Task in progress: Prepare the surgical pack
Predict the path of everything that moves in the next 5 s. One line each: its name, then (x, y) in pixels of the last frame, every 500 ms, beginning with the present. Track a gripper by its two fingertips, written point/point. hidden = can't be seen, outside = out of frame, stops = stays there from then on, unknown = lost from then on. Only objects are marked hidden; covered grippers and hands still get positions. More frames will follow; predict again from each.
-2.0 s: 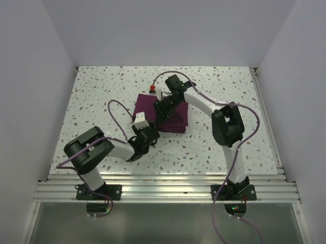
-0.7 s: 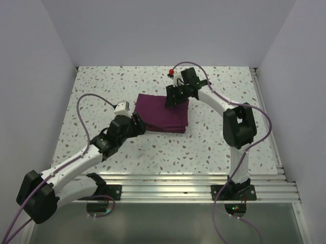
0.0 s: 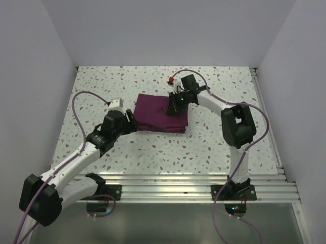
purple cloth-wrapped pack: (161, 113) (161, 114) (162, 122) (164, 126) stops
robot's left gripper: (127, 124)/(138, 122) (126, 124)/(137, 122) (126, 125)/(137, 123) (131, 119)/(141, 119) (136, 124)/(145, 124) (142, 135)/(150, 136) (138, 133)/(147, 134) (151, 115)/(160, 118) (159, 115)/(168, 119) (167, 121)/(174, 126) (169, 120)/(175, 125)
robot's right gripper: (167, 113)/(167, 113) (165, 127)/(165, 127) (170, 153)/(173, 151) (175, 144)/(179, 142) (184, 139)/(185, 139) (186, 126)/(188, 126) (189, 121)/(191, 121) (177, 131)/(179, 131) (179, 135)/(179, 135) (184, 140)/(184, 140) (184, 140)/(184, 140)

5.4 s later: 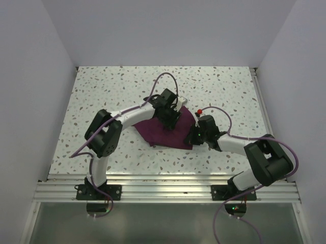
robot's left gripper: (169, 125)/(174, 129) (173, 129)/(173, 129) (174, 129)/(174, 129) (174, 130)/(175, 130) (176, 127)/(176, 127) (177, 124)/(177, 124) (177, 121)/(178, 121) (177, 119)/(177, 119) (176, 118)/(176, 119) (176, 119)/(176, 119) (178, 122)/(178, 122)
robot's right gripper: (184, 141)/(184, 141) (184, 141)/(184, 141) (185, 141)/(185, 141) (185, 141)/(185, 141) (183, 137)/(183, 137) (179, 132)/(179, 132) (180, 128)/(180, 128) (182, 125)/(182, 125) (179, 124)/(179, 124) (177, 125)/(177, 125) (177, 129)/(177, 129)

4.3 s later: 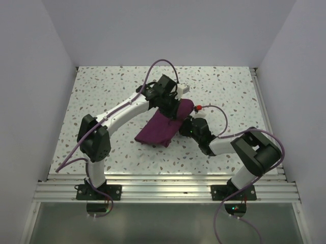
purple cloth-wrapped pack: (166, 121) (165, 123) (165, 126) (165, 130) stops
robot's left gripper: (176, 119)/(176, 119) (178, 122)/(178, 122) (179, 125)/(180, 125) (181, 132)/(181, 132) (182, 136)/(183, 136) (177, 131)/(185, 137) (153, 101)/(162, 103) (151, 99)/(154, 99) (166, 106)/(168, 106) (159, 106)/(161, 107) (155, 114)/(157, 114)
robot's right gripper: (177, 125)/(177, 125) (177, 128)/(177, 128) (177, 130)/(177, 130) (181, 134)/(181, 134) (192, 135)/(192, 135) (201, 131)/(203, 133) (197, 127)/(200, 128) (201, 130)/(202, 130) (196, 122)/(197, 122) (200, 127)/(201, 128) (190, 133)/(191, 134)

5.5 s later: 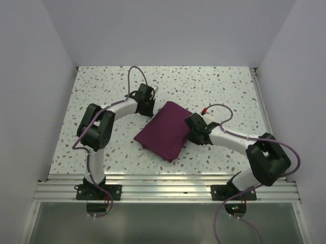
purple cloth-wrapped pack: (166, 132) (166, 132) (166, 132) (166, 132) (166, 132) (168, 128) (172, 120) (172, 118) (172, 118) (172, 117) (173, 112)
robot's left gripper: (151, 115)/(153, 116) (137, 126)/(138, 126) (139, 126)/(140, 126) (141, 127)/(142, 127) (138, 126)/(139, 126) (144, 125)/(144, 125) (149, 113)/(150, 113) (134, 107)/(140, 107) (130, 132)/(136, 131) (140, 131)/(145, 131) (146, 112)/(150, 111)
robot's right gripper: (191, 139)/(193, 140) (186, 152)/(187, 152) (177, 151)/(178, 152) (171, 160)/(172, 160) (167, 160)/(168, 161) (167, 152)/(168, 153) (170, 142)/(171, 142) (170, 144)/(172, 145) (186, 139)/(188, 140) (182, 134)/(184, 134) (176, 123)/(178, 123)

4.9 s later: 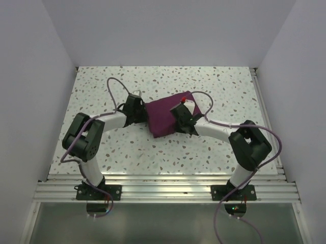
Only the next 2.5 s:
purple cloth-wrapped pack: (173, 113) (174, 108) stops
robot's left gripper: (144, 119)/(149, 118) (143, 112)/(147, 111) (123, 124)/(137, 123) (120, 132)/(135, 133) (125, 135)/(139, 138) (124, 134)/(139, 138)
robot's right gripper: (178, 128)/(180, 128) (176, 122)/(179, 122) (189, 124)/(206, 122) (198, 136)/(214, 133) (196, 138)/(213, 135) (196, 138)/(212, 135)

